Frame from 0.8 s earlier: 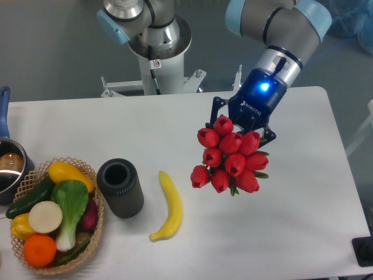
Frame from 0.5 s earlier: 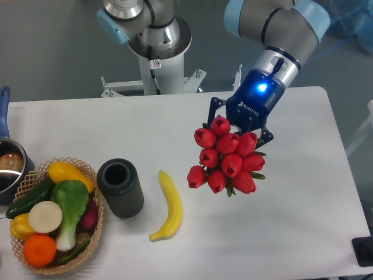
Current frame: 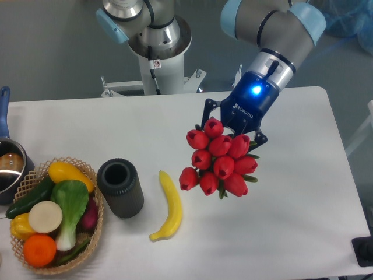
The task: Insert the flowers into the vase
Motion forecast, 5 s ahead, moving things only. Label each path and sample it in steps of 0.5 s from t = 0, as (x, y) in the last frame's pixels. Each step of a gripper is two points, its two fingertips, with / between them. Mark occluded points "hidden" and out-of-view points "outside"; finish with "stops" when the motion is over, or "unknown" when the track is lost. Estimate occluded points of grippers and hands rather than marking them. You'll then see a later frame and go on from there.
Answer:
red tulip bouquet: (219, 158) (196, 162) (171, 152) (140, 133) (110, 114) (100, 120) (93, 128) (92, 137) (98, 148) (104, 156) (105, 156)
gripper: (218, 166)/(202, 155) (196, 171)/(181, 159) (175, 171)/(161, 157) (143, 154)/(131, 140) (114, 143)/(104, 127) (102, 150)/(93, 134) (99, 157)/(90, 141) (98, 164)/(90, 148) (101, 170)/(93, 154) (106, 177)/(98, 161) (107, 175)/(98, 159)

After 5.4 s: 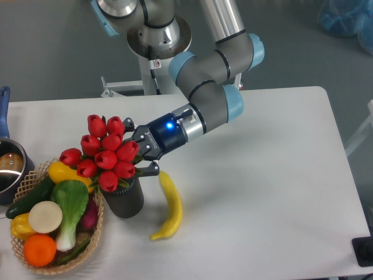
red tulip bouquet: (105, 156) (107, 157) (110, 161) (110, 163) (109, 161) (107, 159) (108, 161) (109, 162) (107, 163) (103, 164) (104, 164)
gripper: (107, 175)/(99, 159) (108, 175)/(100, 160) (112, 179)/(104, 164) (113, 181)/(105, 166) (114, 180)/(104, 164) (118, 183)/(104, 158) (119, 183)/(104, 157) (118, 183)/(103, 156) (122, 183)/(104, 151) (125, 182)/(107, 151) (137, 175)/(118, 146)

